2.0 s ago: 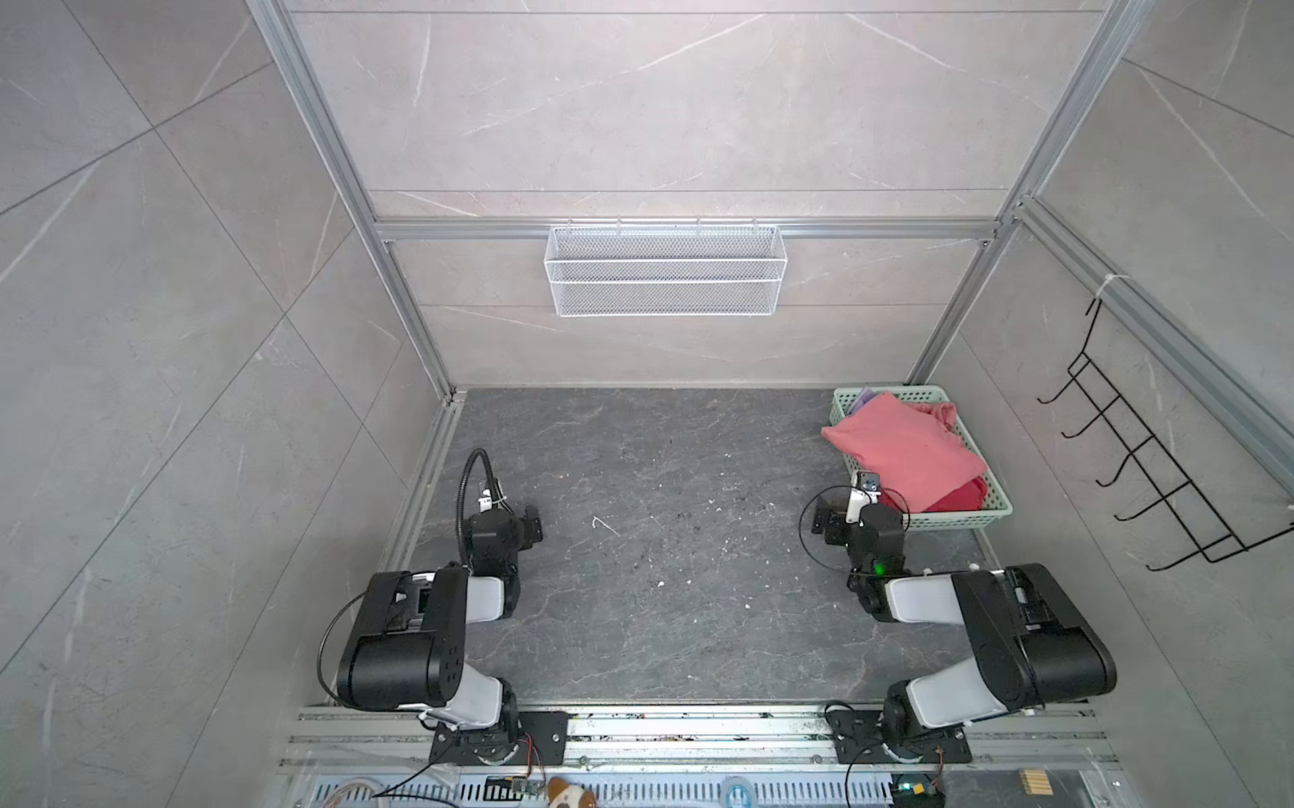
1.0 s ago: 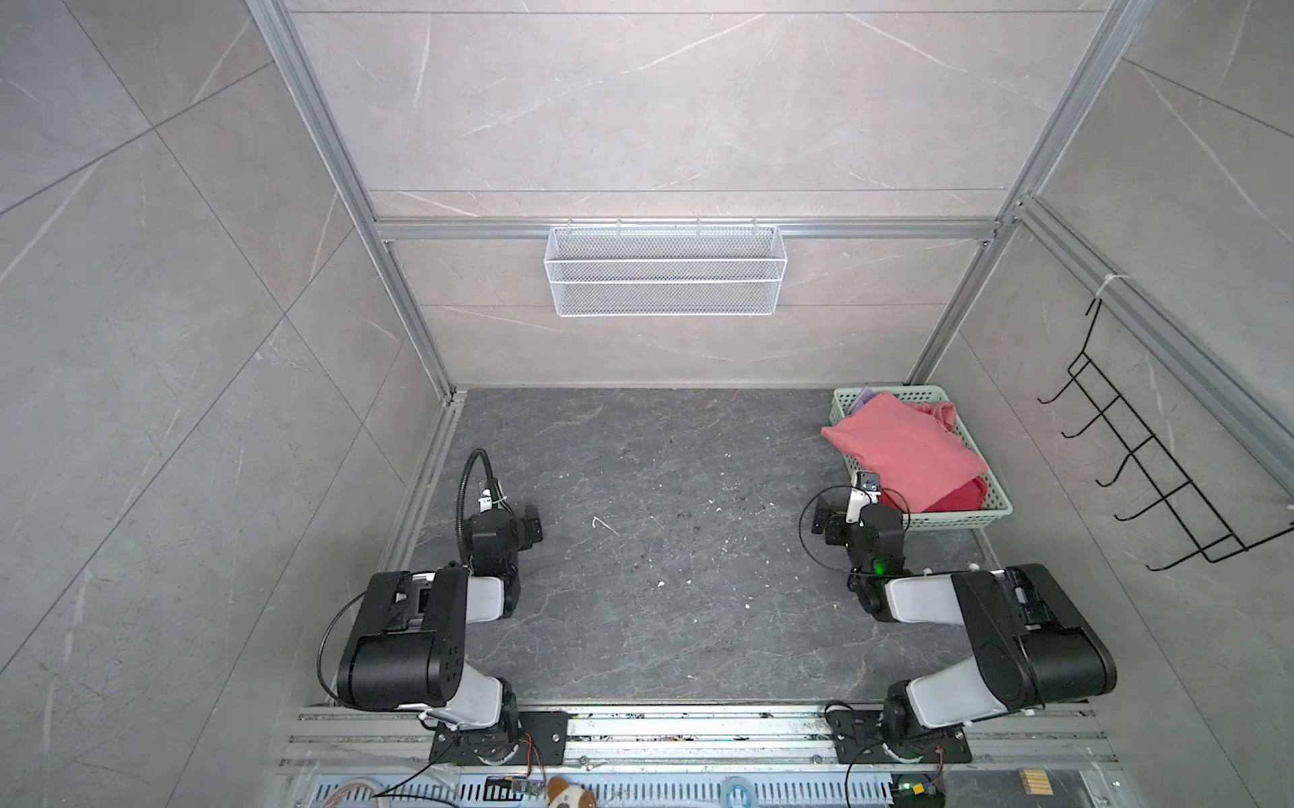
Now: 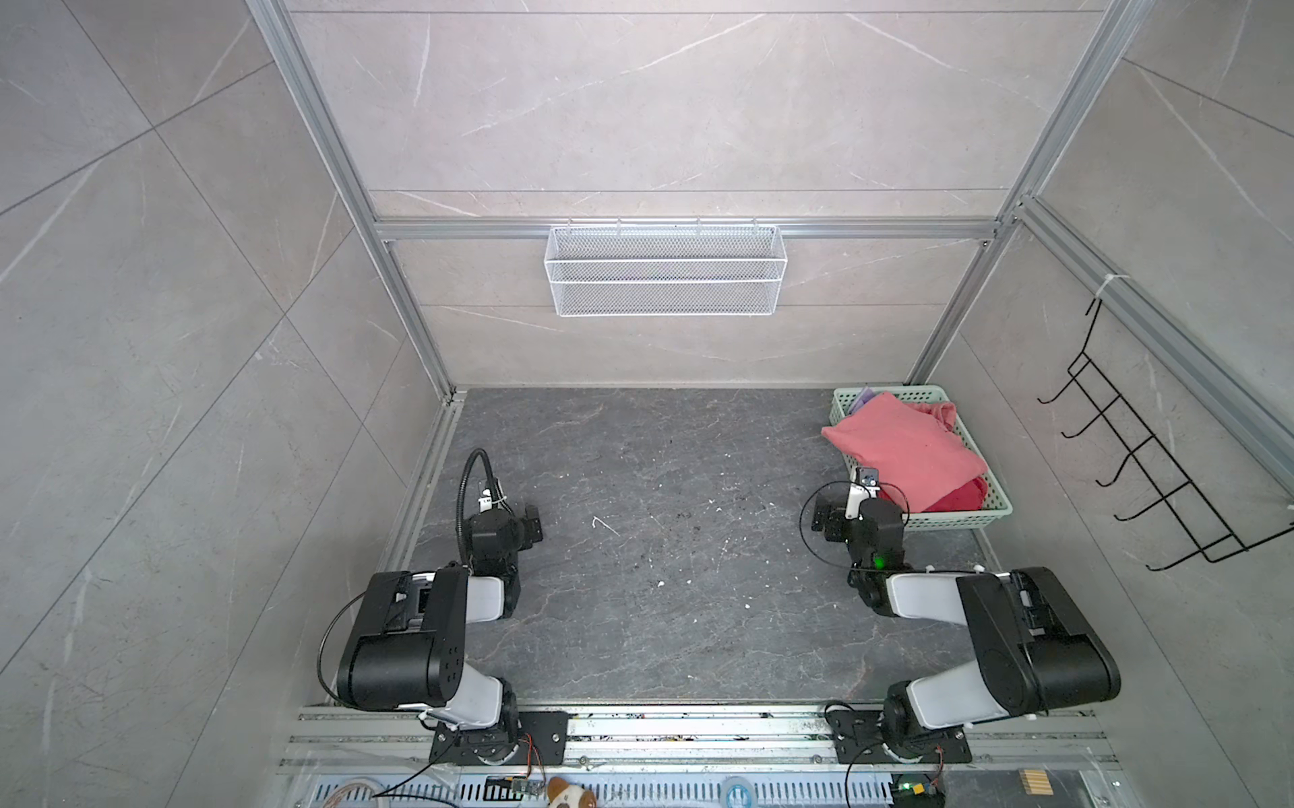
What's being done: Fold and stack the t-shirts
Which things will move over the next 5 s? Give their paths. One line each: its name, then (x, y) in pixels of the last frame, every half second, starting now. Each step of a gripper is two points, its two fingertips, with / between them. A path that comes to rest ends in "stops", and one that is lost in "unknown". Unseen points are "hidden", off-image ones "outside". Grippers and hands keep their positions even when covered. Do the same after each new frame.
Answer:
robot's left gripper: (477, 517)/(525, 506) (487, 448)/(534, 432) (649, 506)/(688, 495) (643, 497)/(684, 489) (651, 492)/(698, 494) (686, 471)/(731, 476) (711, 455)/(756, 457) (714, 460)/(757, 462) (706, 474)/(748, 477) (706, 471)/(748, 473) (710, 464)/(752, 467)
robot's right gripper: (819, 495)/(868, 499) (797, 441)/(842, 443) (713, 509)/(742, 517) (727, 492)/(768, 505) (840, 429)/(890, 451) (918, 460)/(952, 491) (920, 469)/(946, 495) (935, 476)/(936, 477) (939, 455)/(952, 467) (938, 475)/(941, 478) (932, 442)/(933, 443)

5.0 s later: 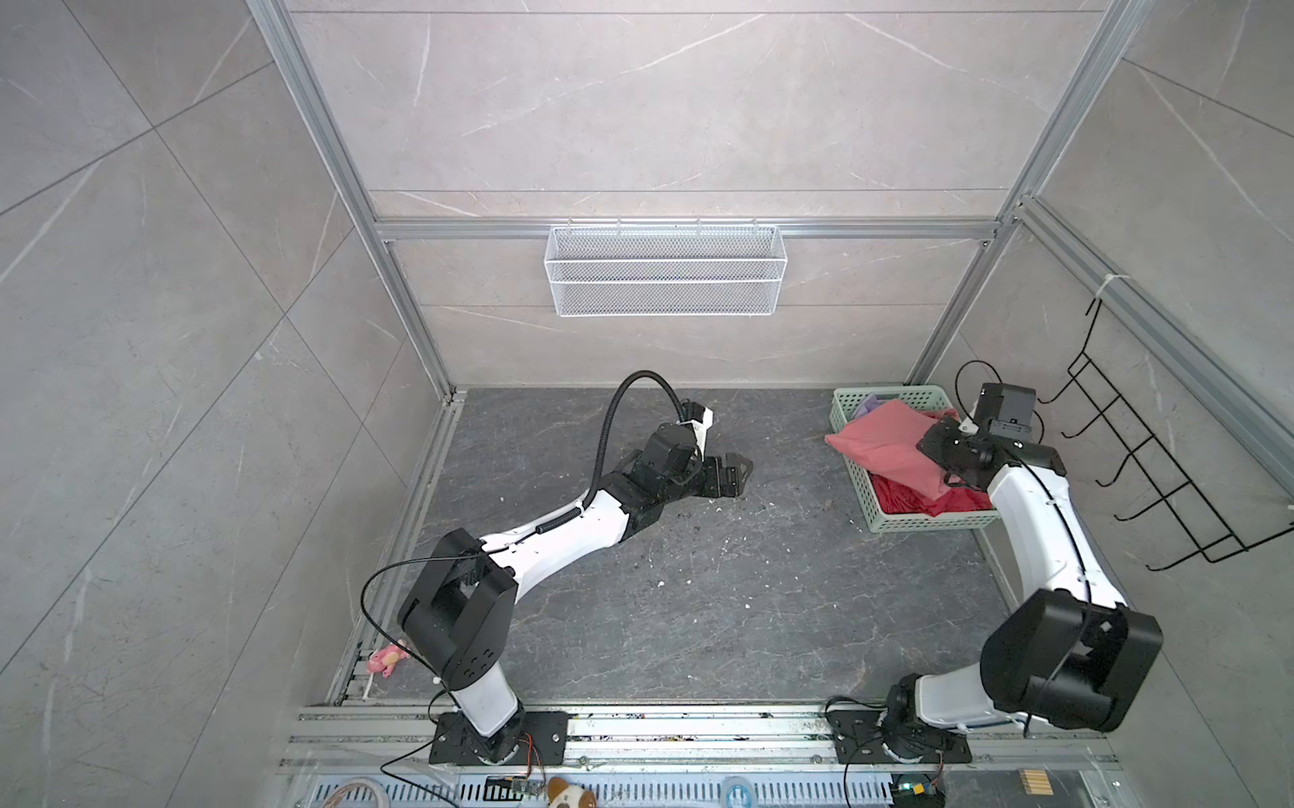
coral pink t-shirt: (900, 444) (860, 456) (821, 468) (795, 415) (733, 395) (690, 472) (762, 455) (749, 471) (696, 503) stops
robot's left gripper: (710, 464)/(752, 467) (681, 454)/(723, 459) (568, 453)/(622, 455) (590, 465)/(641, 467) (588, 459)/(640, 460) (567, 457)/(621, 456) (587, 460)/(639, 461) (528, 467)/(585, 459) (527, 478)/(586, 471) (606, 506)/(642, 499) (626, 511)/(654, 500)
robot's right gripper: (932, 443)/(933, 443) (802, 352)/(803, 352) (754, 417)/(755, 417) (761, 320)/(762, 320) (744, 260)/(745, 259) (742, 316)/(743, 315) (835, 265)/(837, 265) (597, 434)/(633, 418) (660, 385)/(709, 370) (716, 474)/(753, 477) (731, 470)/(764, 480)

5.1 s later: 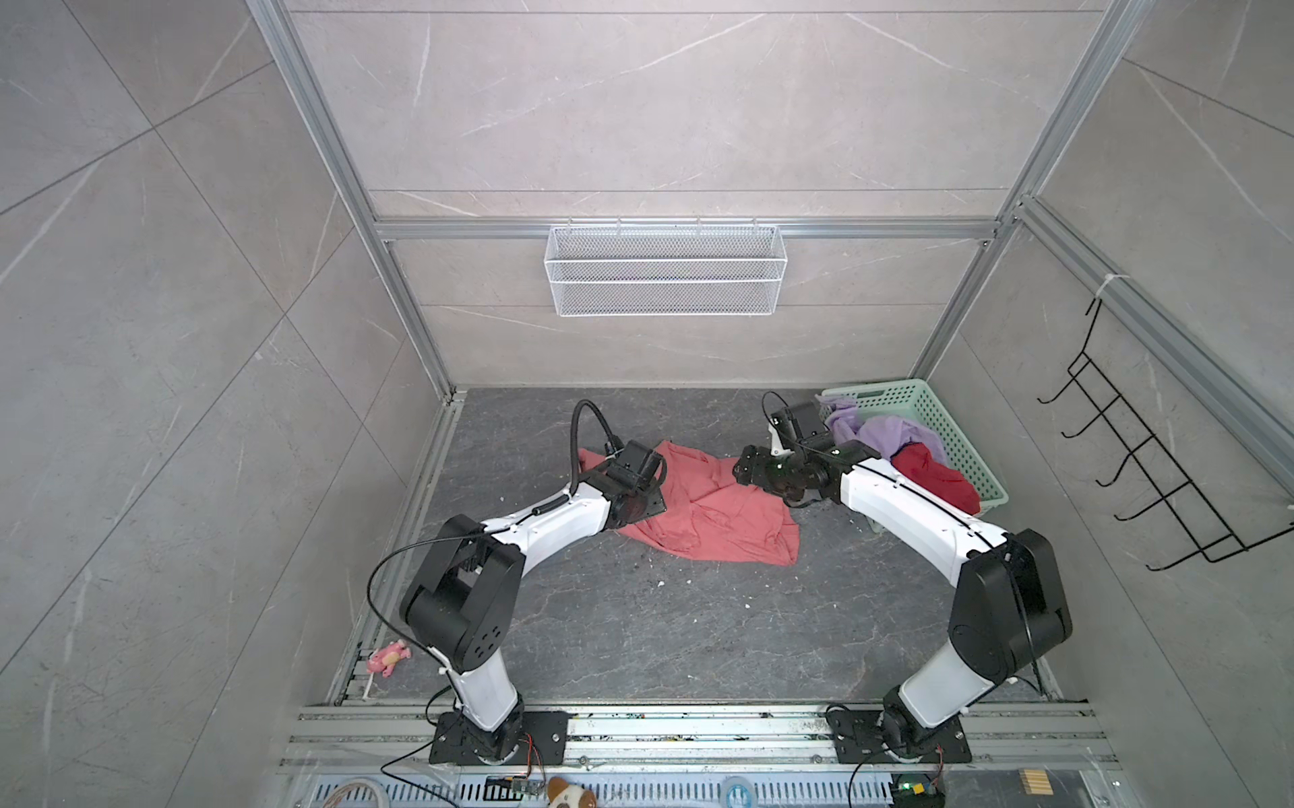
coral pink t-shirt: (696, 503) (696, 503) (696, 503) (696, 503) (699, 506) (705, 507) (712, 505) (688, 473) (691, 470) (691, 467) (696, 449)
robot's left gripper: (631, 508)/(655, 499) (640, 513)/(643, 512) (631, 507)/(631, 507) (628, 500)/(628, 500) (624, 509)/(651, 500) (629, 517)/(641, 513) (628, 509)/(628, 509) (556, 460)/(556, 460) (552, 459)/(553, 459) (575, 453)/(576, 453) (554, 420)/(560, 416)
robot's right gripper: (734, 471)/(767, 483) (734, 477)/(763, 489) (747, 470)/(773, 482) (749, 477)/(758, 482) (760, 488)/(761, 488) (775, 483)/(776, 483) (780, 479)/(781, 480) (833, 403)/(834, 404) (872, 387)/(873, 387) (843, 382)/(844, 383) (869, 379)/(871, 380)

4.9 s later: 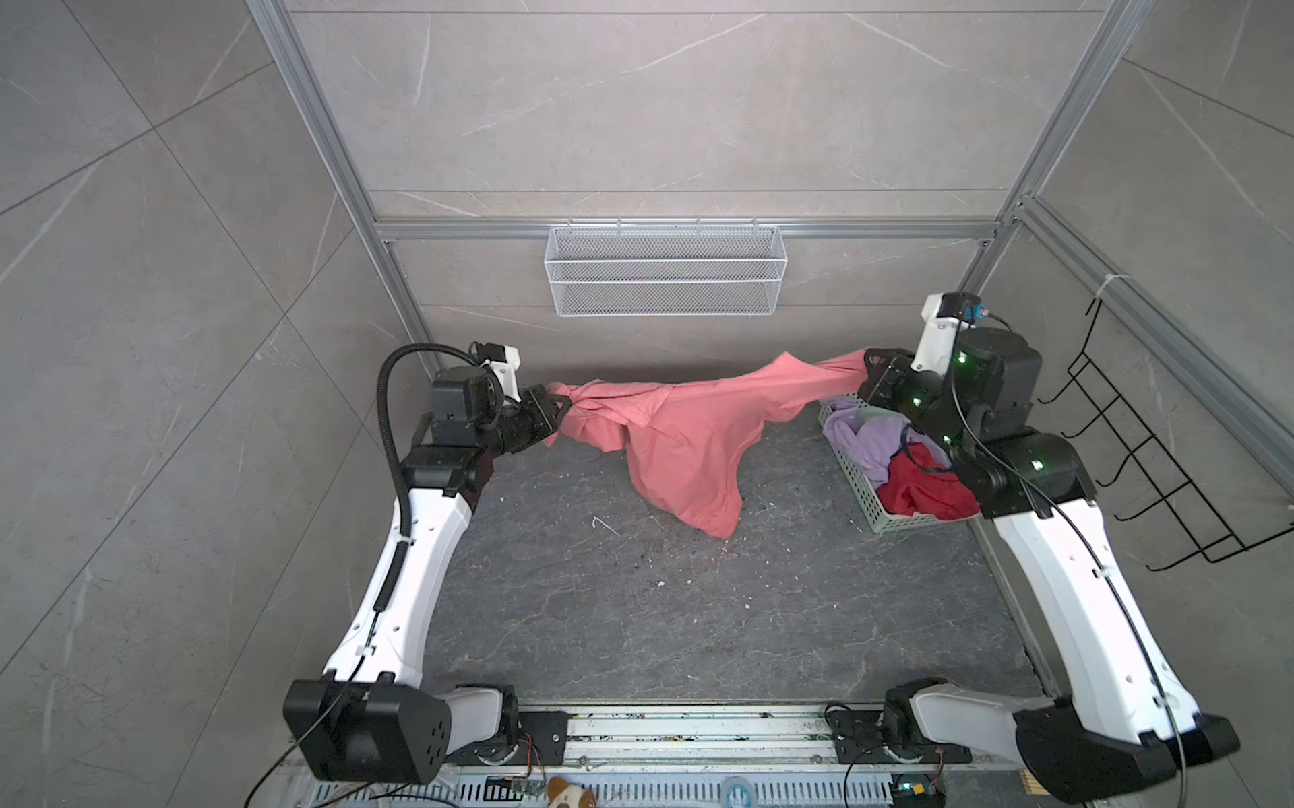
coral pink t-shirt: (698, 428) (692, 513) (692, 513) (692, 513) (698, 512) (703, 505) (683, 499) (678, 510) stops
robot's left gripper: (564, 403)/(565, 403) (538, 526)/(554, 512) (623, 554)/(647, 545) (687, 558)/(713, 559) (685, 569)/(691, 570) (634, 486)/(634, 486) (553, 411)/(553, 411) (559, 427)/(586, 418) (576, 499)/(607, 491) (586, 557)/(612, 544) (610, 554)/(610, 553)
robot's right gripper: (870, 355)/(871, 355) (816, 516)/(817, 517) (819, 503)/(820, 503) (826, 518)/(827, 519) (829, 518)/(830, 519) (850, 466)/(851, 467) (870, 434)/(872, 435) (846, 478)/(848, 478) (834, 474)/(836, 475) stops

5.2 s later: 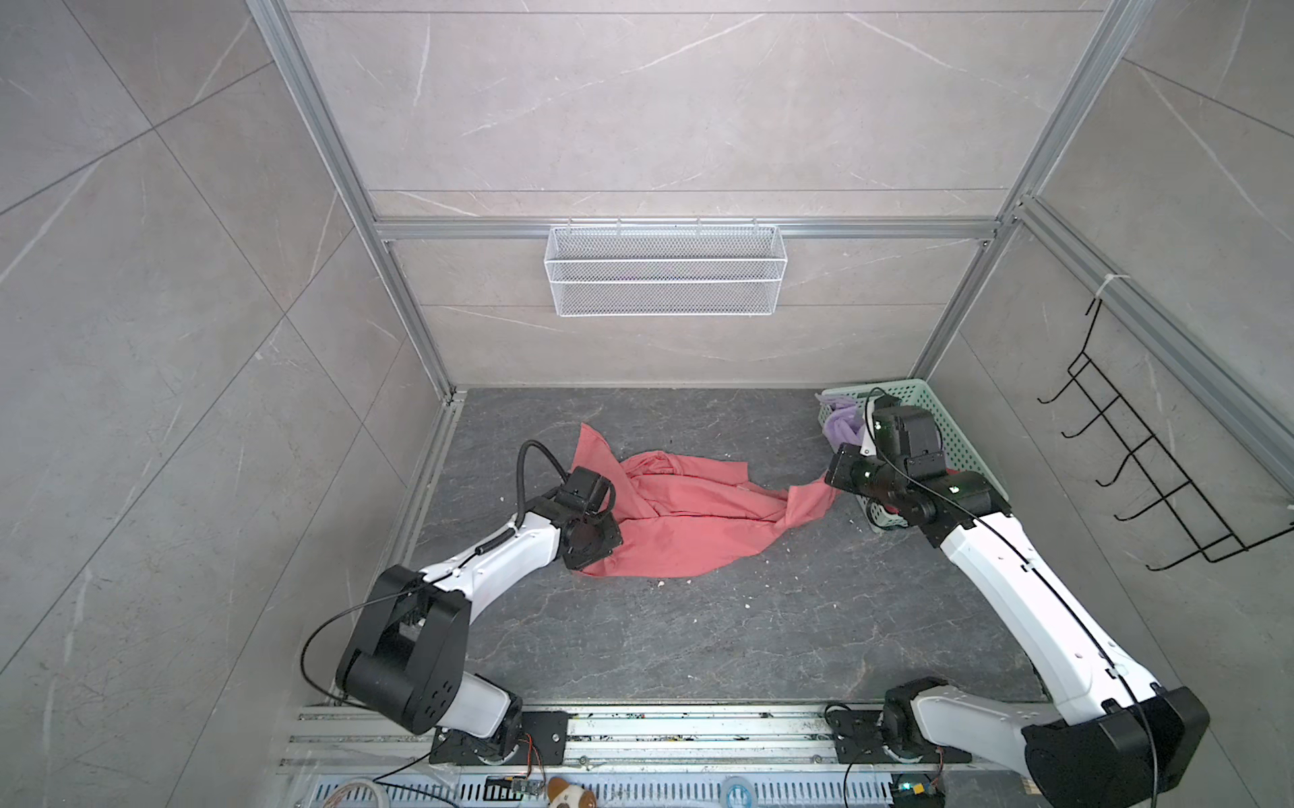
coral pink t-shirt: (679, 511) (712, 428) (708, 457) (687, 485) (717, 387) (670, 459) (653, 507) (649, 526) stops
robot's left gripper: (606, 545)/(606, 545) (503, 396)/(504, 396) (454, 375)/(454, 375) (522, 345)/(522, 345) (472, 331)/(472, 330) (521, 553)/(522, 553) (523, 613)/(523, 613) (511, 621)/(512, 621) (505, 618)/(506, 618) (507, 612)/(507, 611) (468, 596)/(486, 575)
robot's right gripper: (835, 461)/(836, 461) (919, 334)/(920, 334) (1017, 245)/(1019, 245) (858, 245)/(859, 246) (936, 253)/(938, 253) (830, 512)/(832, 512) (818, 565)/(820, 566) (802, 539)/(803, 539) (774, 501)/(775, 502) (762, 494)/(763, 495) (749, 468)/(767, 474)

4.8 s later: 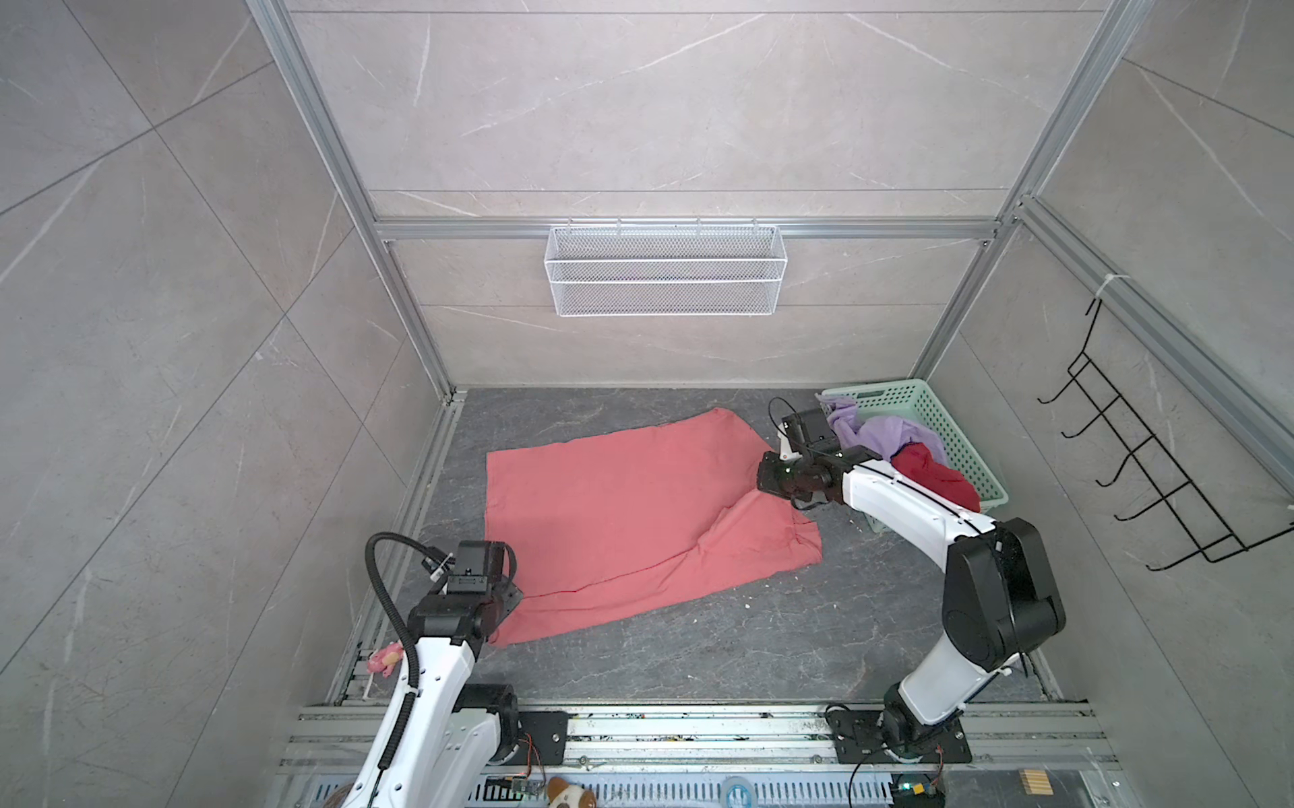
robot's left gripper: (482, 613)/(498, 595) (489, 584)/(507, 565) (533, 620)/(549, 600) (524, 630)/(541, 608) (529, 599)/(546, 580) (527, 597)/(545, 580) (513, 566)/(534, 549) (526, 530)/(547, 515) (558, 493)/(575, 480) (558, 482)/(573, 470) (527, 455)/(550, 439)
robot's right gripper: (757, 479)/(764, 482) (747, 465)/(766, 471) (755, 514)/(773, 522) (763, 529)/(780, 540) (772, 536)/(785, 549) (781, 542)/(802, 558) (753, 508)/(778, 522) (754, 526)/(755, 527) (774, 553)/(776, 553) (813, 593)/(842, 604) (730, 447)/(773, 452)

